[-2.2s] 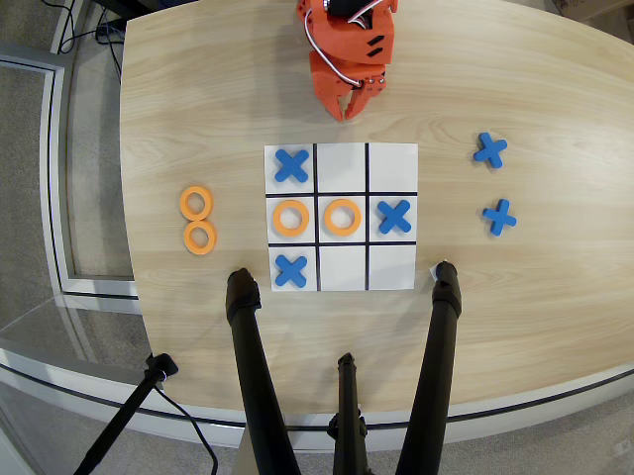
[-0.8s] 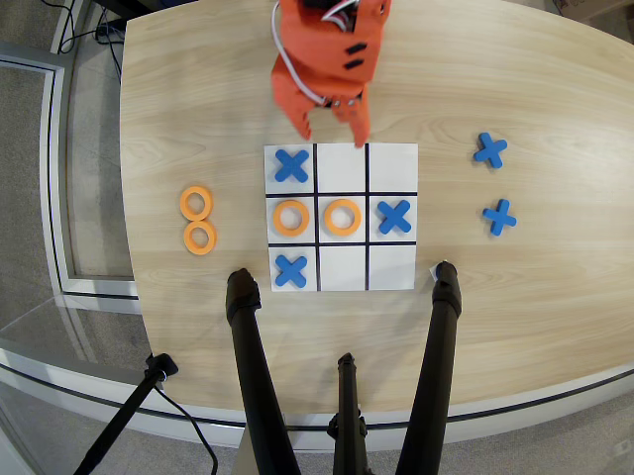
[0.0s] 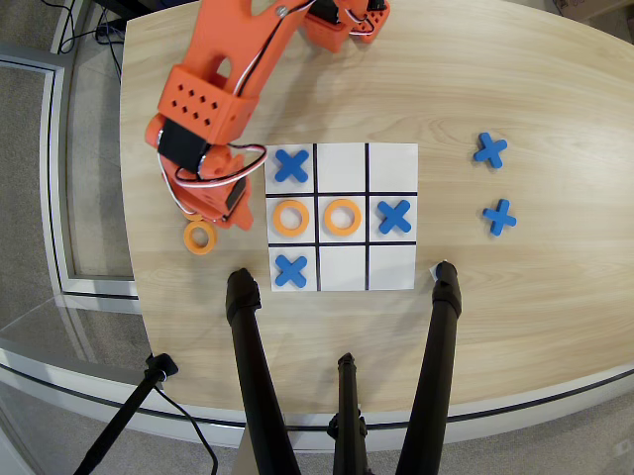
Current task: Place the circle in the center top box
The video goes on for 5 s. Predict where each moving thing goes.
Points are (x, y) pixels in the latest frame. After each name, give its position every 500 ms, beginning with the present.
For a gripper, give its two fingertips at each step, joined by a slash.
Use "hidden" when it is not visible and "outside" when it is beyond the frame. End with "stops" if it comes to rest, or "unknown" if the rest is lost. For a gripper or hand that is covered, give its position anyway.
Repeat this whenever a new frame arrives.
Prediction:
orange ring: (196, 203) (196, 203) hidden hidden hidden hidden hidden hidden (315, 209) hidden hidden
gripper: (215, 207)/(248, 227) (207, 203)/(238, 221) (202, 207)/(233, 224) (205, 201)/(235, 217) (213, 180)/(243, 195) (214, 178)/(217, 180) (217, 168)/(221, 170) (245, 169)/(249, 170) (335, 212)/(339, 214) (360, 272)/(364, 273) (355, 269)/(359, 271)

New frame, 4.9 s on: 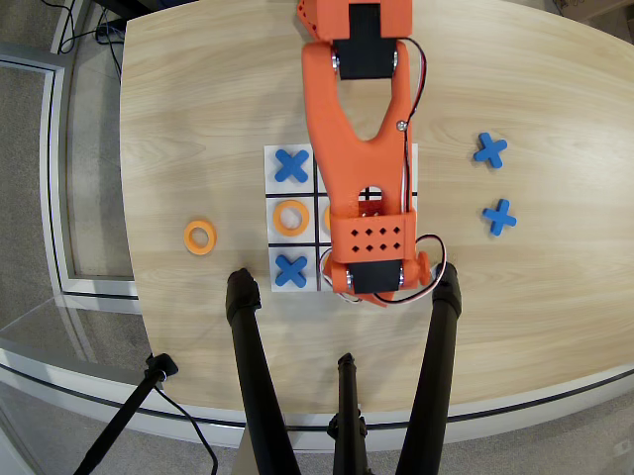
gripper: (357, 271)/(360, 272) (355, 274)/(359, 276) (355, 276)/(360, 279) (348, 285)/(361, 291) (318, 278)/(334, 286) (328, 156)/(343, 159) (331, 133)/(345, 134) (314, 113)/(314, 113) (246, 37)/(246, 37) (246, 22)/(246, 22) (246, 23)/(246, 23)

